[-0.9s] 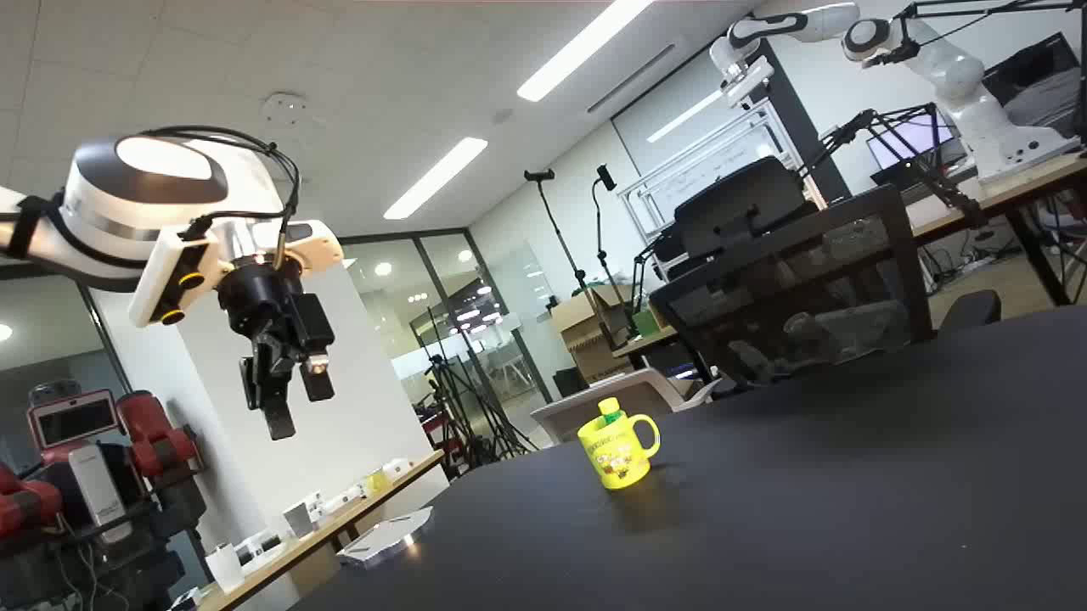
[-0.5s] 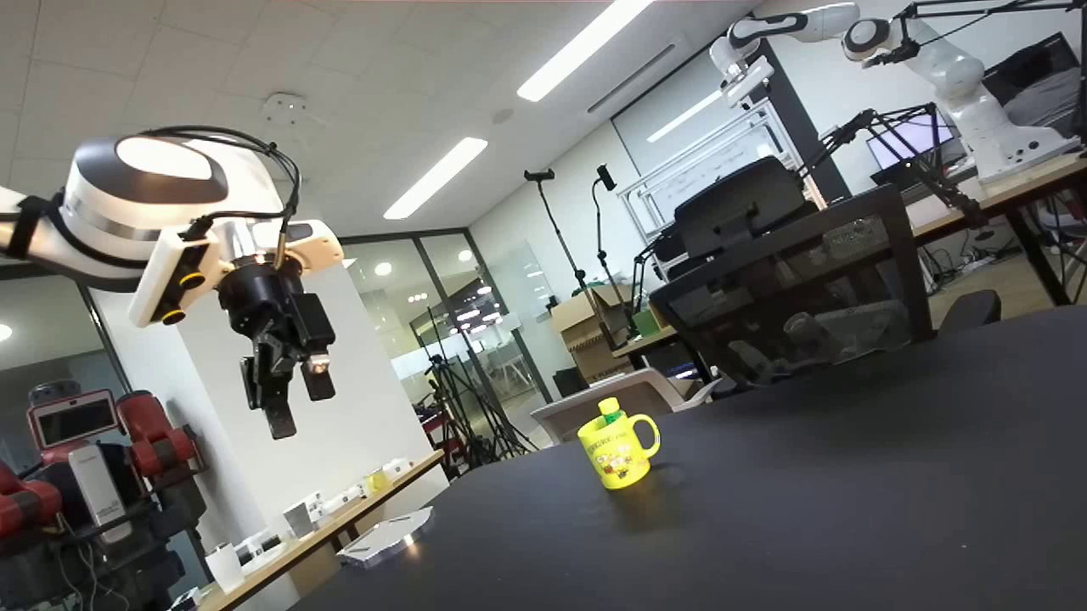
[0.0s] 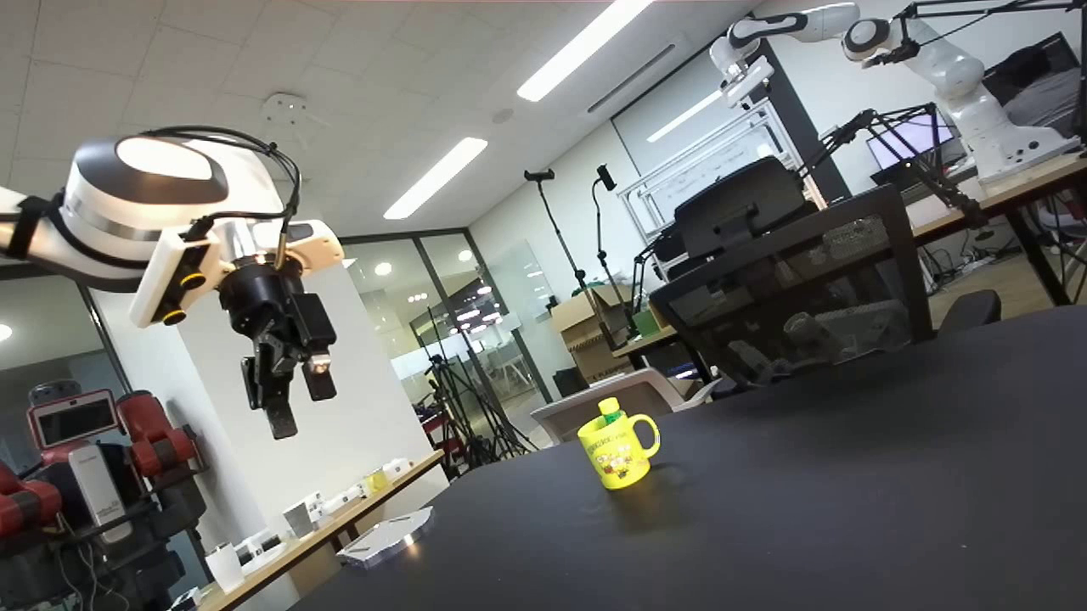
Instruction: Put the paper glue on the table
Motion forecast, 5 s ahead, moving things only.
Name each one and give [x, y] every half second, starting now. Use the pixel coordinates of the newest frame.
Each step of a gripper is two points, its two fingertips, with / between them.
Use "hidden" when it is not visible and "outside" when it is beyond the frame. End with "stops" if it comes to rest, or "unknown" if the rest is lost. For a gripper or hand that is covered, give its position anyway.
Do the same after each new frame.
gripper: [326, 398]/[290, 433] [405, 364]/[366, 403] [527, 330]/[485, 365] [597, 327]/[556, 359] [600, 330]/[558, 362] [603, 333]/[561, 364] [609, 332]/[570, 357] [612, 337]/[574, 357] [620, 364]/[581, 380] [626, 390]/[587, 403] [622, 413]/[599, 419]

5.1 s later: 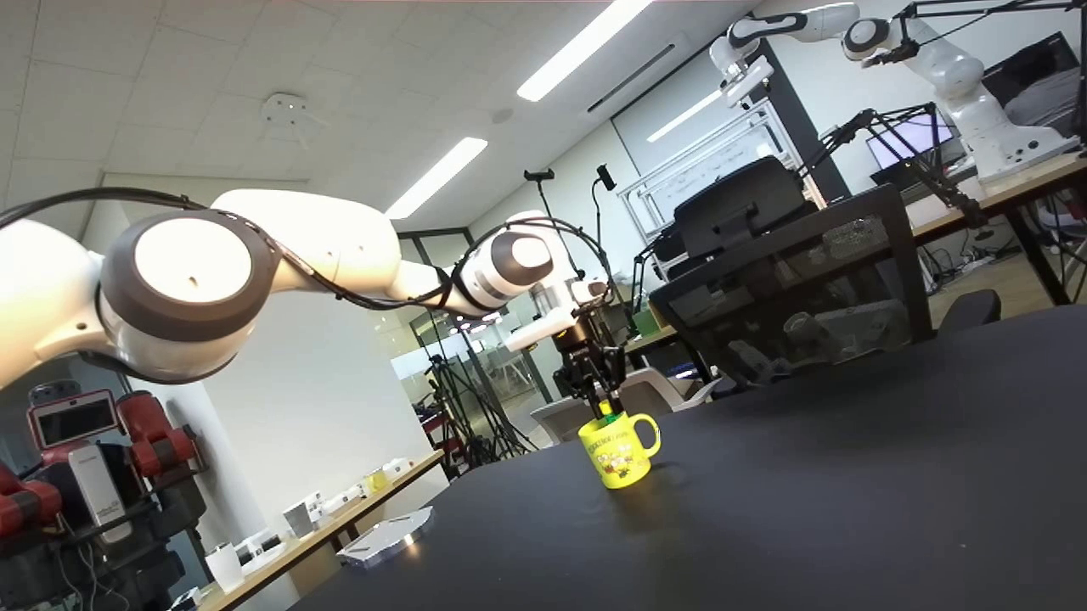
green and yellow glue stick: [618, 436] [615, 412] [584, 367] [535, 374] [491, 402] [494, 404] [491, 443] [496, 459] [500, 467] stops
gripper: [620, 414]/[603, 419] [612, 393]/[597, 397] [585, 343]/[571, 349] [530, 357]/[517, 363] [490, 383]/[477, 390] [494, 383]/[481, 391] [491, 423]/[477, 430] [495, 439]/[481, 447] [499, 446]/[485, 454] [502, 451]/[488, 459] [504, 454]/[489, 462]

